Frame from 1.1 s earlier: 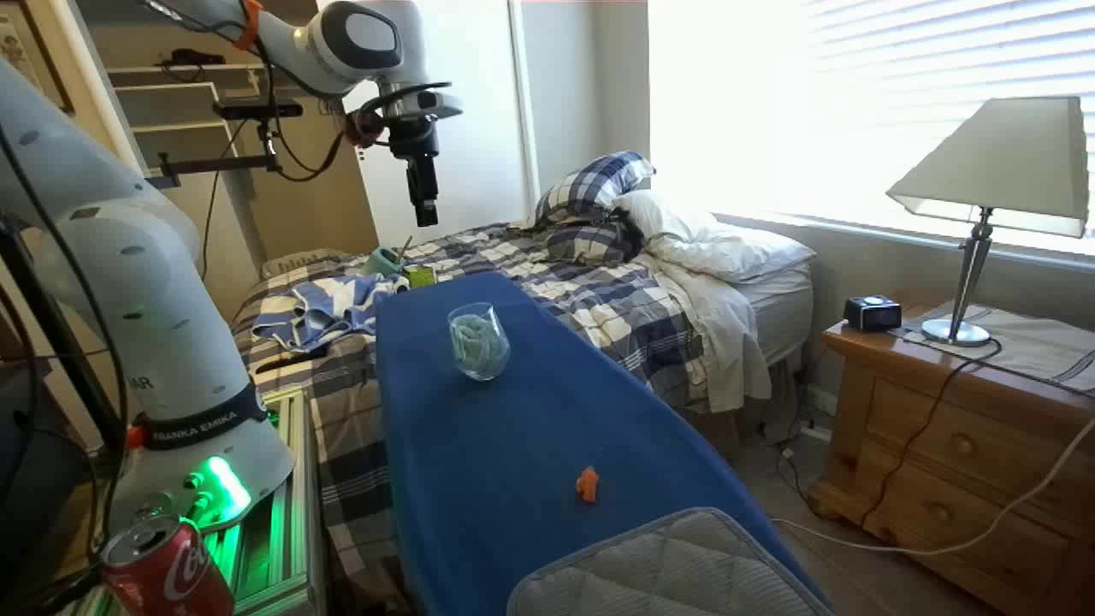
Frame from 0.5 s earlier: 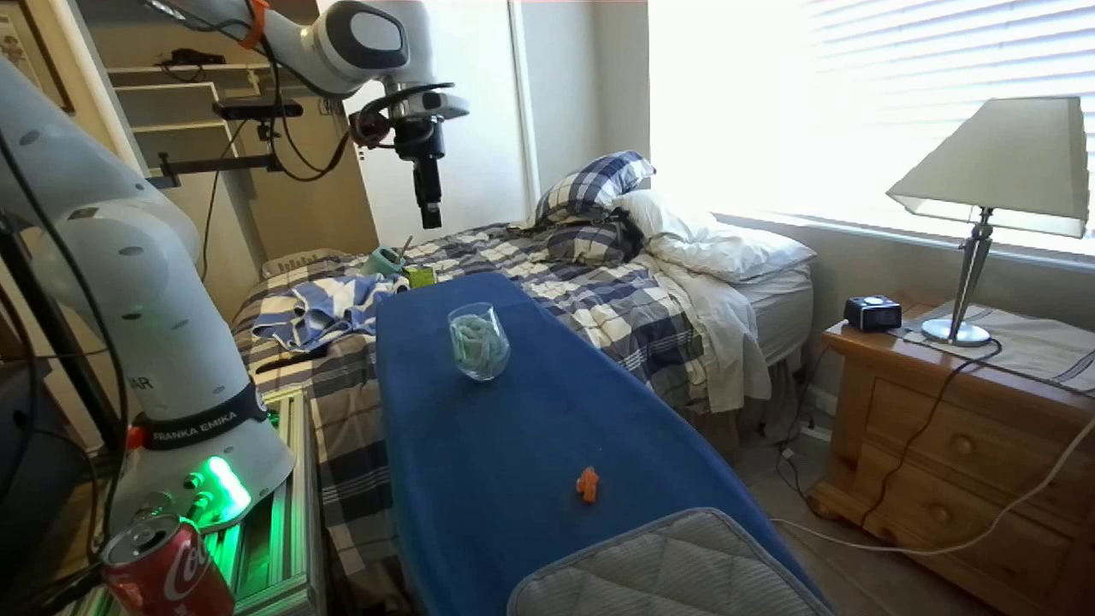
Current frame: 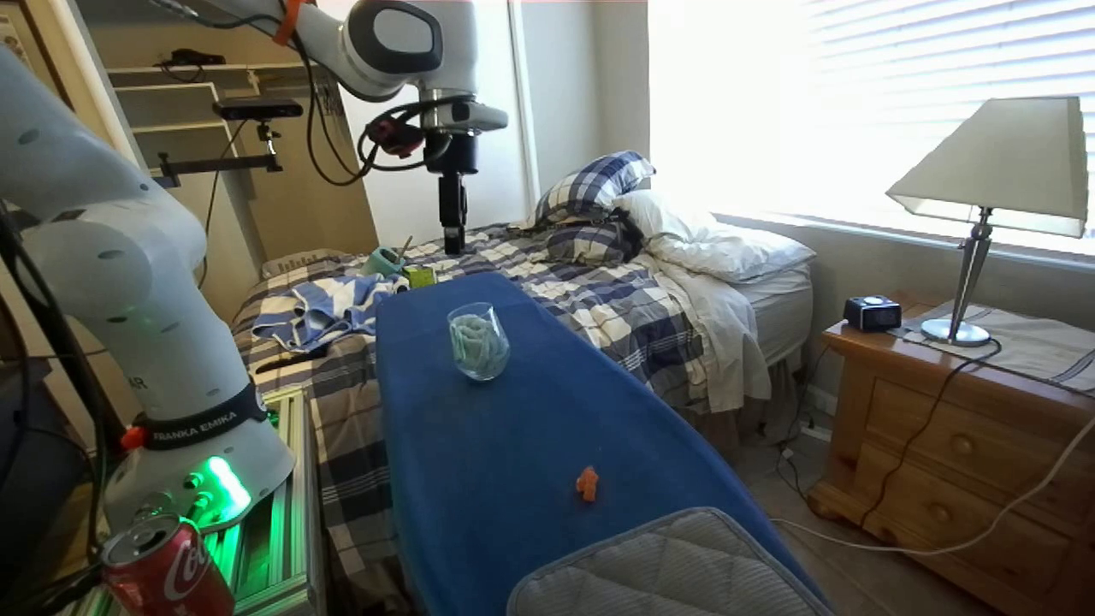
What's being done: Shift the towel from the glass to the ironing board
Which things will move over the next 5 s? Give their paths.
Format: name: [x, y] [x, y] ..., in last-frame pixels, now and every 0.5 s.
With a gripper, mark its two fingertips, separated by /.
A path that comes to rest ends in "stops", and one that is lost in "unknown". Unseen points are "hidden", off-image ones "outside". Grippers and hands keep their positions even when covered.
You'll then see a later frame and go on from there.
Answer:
gripper: [453, 252]/[458, 249] [455, 285]/[459, 281] [459, 299]/[460, 298] [469, 308]/[470, 306] [478, 318]/[479, 315] [481, 320]/[482, 316] [483, 319]/[485, 315] [482, 319]/[484, 314] [481, 323]/[483, 318] [480, 331]/[482, 327] [483, 329]/[483, 329]

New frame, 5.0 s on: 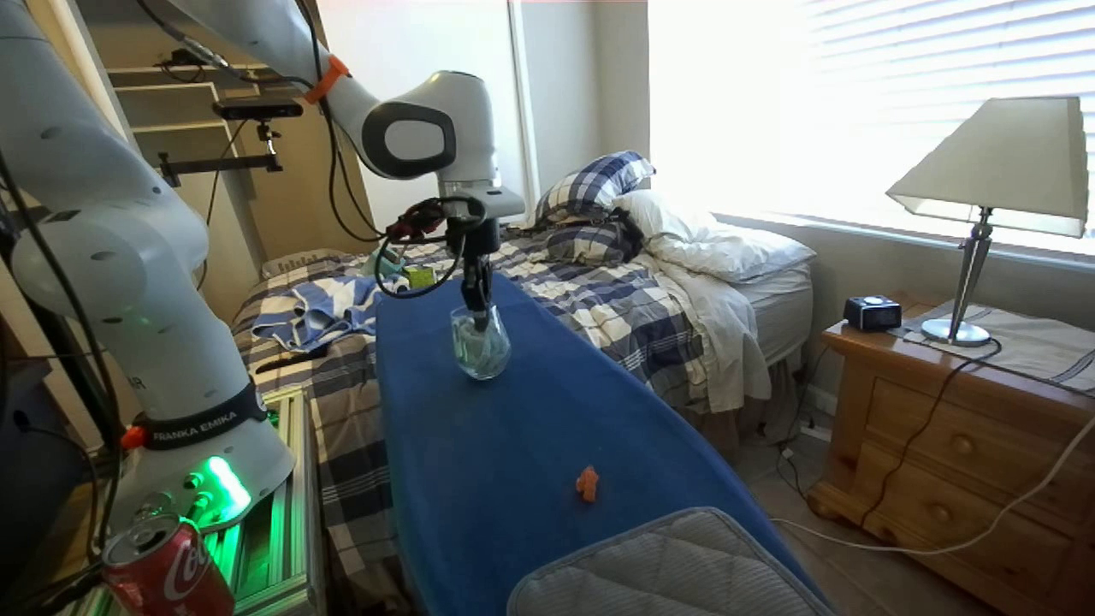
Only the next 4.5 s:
light green towel: [481, 346] [481, 341] [480, 330] [476, 309] [481, 272] [497, 242] [516, 238] [530, 310] [536, 382] [536, 382]
gripper: [483, 329]/[483, 329] [487, 318]/[487, 318] [483, 301]/[483, 301] [481, 276]/[482, 275] [486, 231]/[486, 230] [491, 184]/[492, 184] [513, 178]/[513, 177] [519, 212]/[525, 209] [504, 222]/[526, 211] [464, 188]/[482, 184]

